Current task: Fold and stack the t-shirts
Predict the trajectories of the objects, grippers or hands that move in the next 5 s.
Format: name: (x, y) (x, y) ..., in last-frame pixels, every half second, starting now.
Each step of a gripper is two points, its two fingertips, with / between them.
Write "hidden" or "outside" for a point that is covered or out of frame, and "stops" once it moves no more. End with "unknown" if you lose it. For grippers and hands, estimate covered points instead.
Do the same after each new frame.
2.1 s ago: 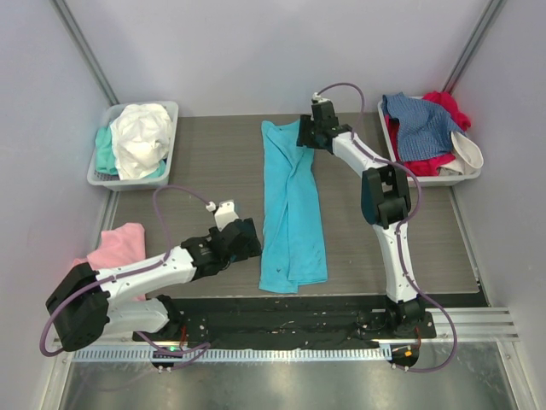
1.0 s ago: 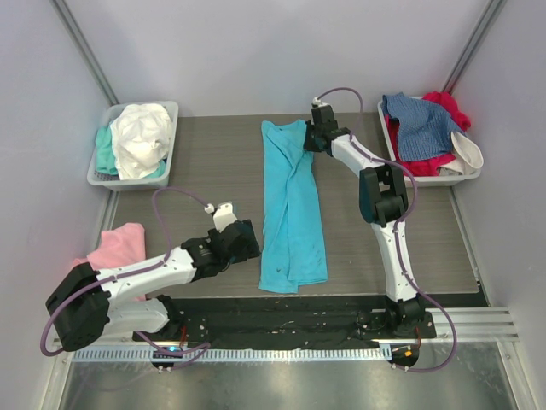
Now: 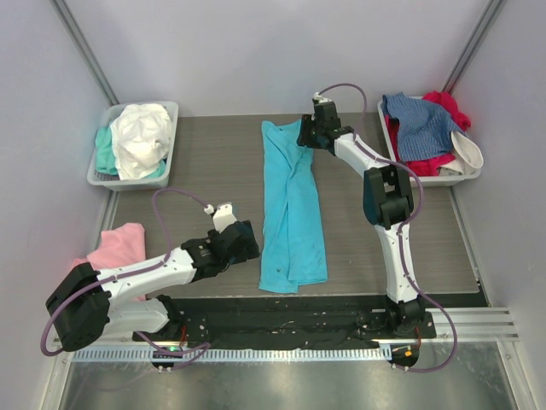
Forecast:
robot's left gripper: (237, 251)/(257, 245) (237, 251)/(257, 245) (236, 252)/(256, 247) (236, 253)/(255, 247) (236, 253)/(255, 247) (236, 252)/(255, 246) (235, 253)/(254, 247) (234, 253)/(254, 248) (254, 233)/(276, 229) (256, 227)/(277, 223) (272, 227)/(279, 225)
robot's right gripper: (297, 141)/(308, 142) (294, 141)/(304, 142) (293, 146)/(303, 148) (293, 149)/(302, 150) (299, 151)/(300, 151) (296, 142)/(302, 143) (293, 142)/(300, 143) (300, 159)/(308, 160) (318, 183)/(334, 187) (316, 208)/(331, 212) (312, 225)/(320, 227)

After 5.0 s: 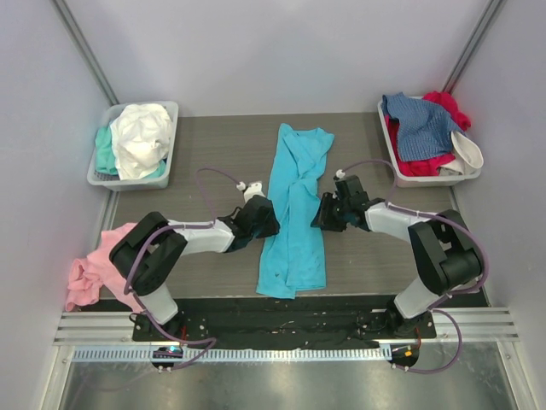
turquoise t-shirt: (295, 211) (292, 222) (291, 228) stops
robot's left gripper: (272, 227)/(279, 225) (270, 239)/(270, 239) (271, 255)/(271, 255) (251, 254)/(278, 249) (253, 197)/(281, 193) (282, 183)/(299, 183) (286, 185)/(300, 185) (289, 179)/(299, 179) (294, 182)/(294, 182) (287, 186)/(288, 186) (278, 187)/(283, 187)
robot's right gripper: (312, 225)/(320, 227) (316, 237)/(316, 237) (320, 243)/(322, 243) (319, 223)/(337, 227) (309, 202)/(324, 205) (318, 223)/(333, 227) stops

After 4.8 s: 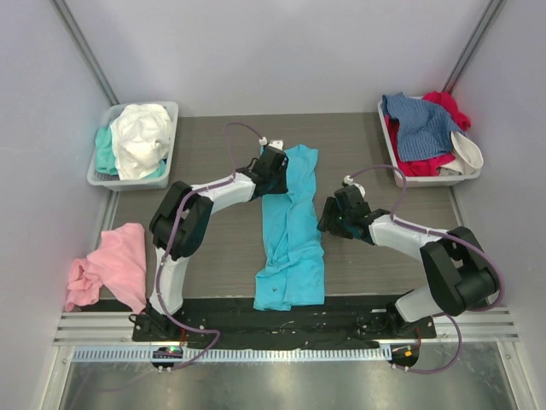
robot's left gripper: (282, 187)/(286, 186) (282, 180)/(287, 180) (293, 175)/(302, 175) (294, 180)/(301, 180) (295, 185)/(297, 185) (292, 185)/(292, 185) (274, 189)/(274, 189) (263, 203)/(267, 203) (255, 192)/(262, 192) (234, 206)/(241, 204) (218, 218)/(226, 216)
robot's right gripper: (318, 227)/(333, 231) (318, 227)/(333, 231) (318, 227)/(333, 231) (317, 226)/(332, 230) (317, 226)/(332, 230) (317, 226)/(332, 230) (317, 226)/(332, 230) (316, 225)/(331, 229) (317, 224)/(333, 228) (304, 190)/(320, 193) (267, 181)/(282, 181)

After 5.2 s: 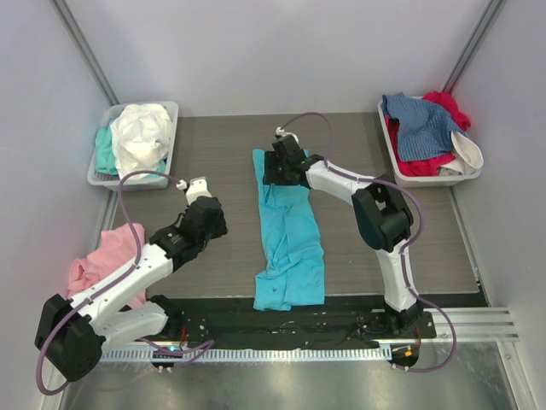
robot's left gripper: (216, 222)/(224, 220) (211, 224)/(220, 221) (209, 225)/(218, 222) (207, 227)/(217, 224) (207, 228)/(217, 225) (203, 230)/(213, 226) (205, 231)/(215, 228) (207, 223)/(221, 220) (239, 173)/(253, 171) (260, 182)/(272, 180) (250, 173)/(261, 171)
robot's right gripper: (264, 181)/(279, 181) (260, 183)/(275, 183) (257, 186)/(271, 185) (243, 194)/(255, 193) (233, 180)/(245, 178) (228, 187)/(239, 185) (240, 200)/(254, 197) (264, 174)/(283, 172) (289, 195)/(309, 194) stops

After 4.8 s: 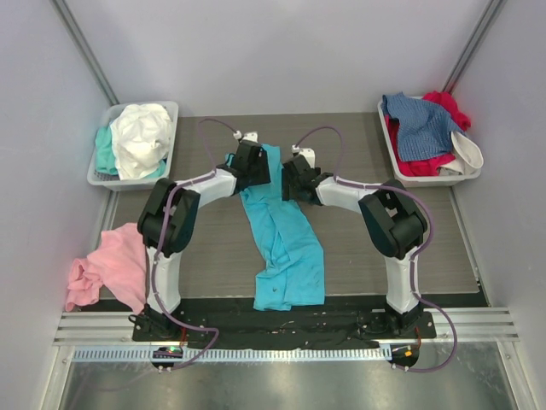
robot's left gripper: (258, 177)/(269, 176) (243, 171)/(254, 169) (227, 178)/(237, 176) (214, 176)/(225, 173) (227, 167)/(237, 165) (235, 162)/(244, 160) (239, 164)/(247, 162) (240, 163)/(248, 162) (242, 157)/(250, 155) (245, 155)/(253, 153) (247, 162)/(253, 160)
robot's right gripper: (289, 195)/(309, 194) (289, 194)/(309, 194) (289, 194)/(309, 194) (289, 194)/(309, 194) (298, 194)/(319, 194) (300, 156)/(320, 158) (298, 162)/(317, 163) stops

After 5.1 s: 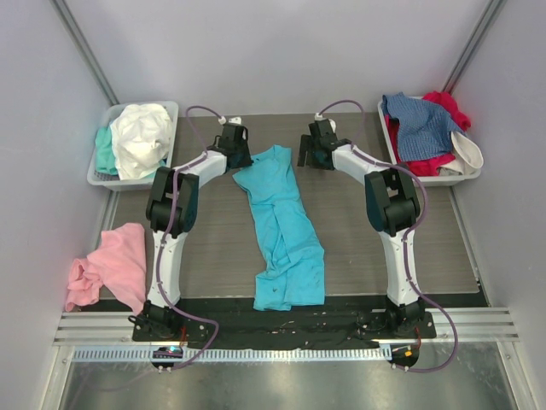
robot's left gripper: (249, 162)/(251, 161) (250, 161)/(250, 161) (250, 162)/(250, 162) (251, 162)/(251, 162) (246, 161)/(246, 161) (237, 152)/(237, 152) (232, 155)/(240, 154) (234, 189)/(244, 186) (256, 206)/(264, 205) (263, 194)/(270, 193) (263, 200)/(269, 199)
robot's right gripper: (301, 163)/(320, 165) (293, 158)/(311, 161) (282, 156)/(297, 159) (287, 163)/(287, 163) (298, 158)/(298, 158) (302, 157)/(302, 157) (303, 156)/(304, 157) (302, 155)/(311, 160) (310, 174)/(320, 180) stops

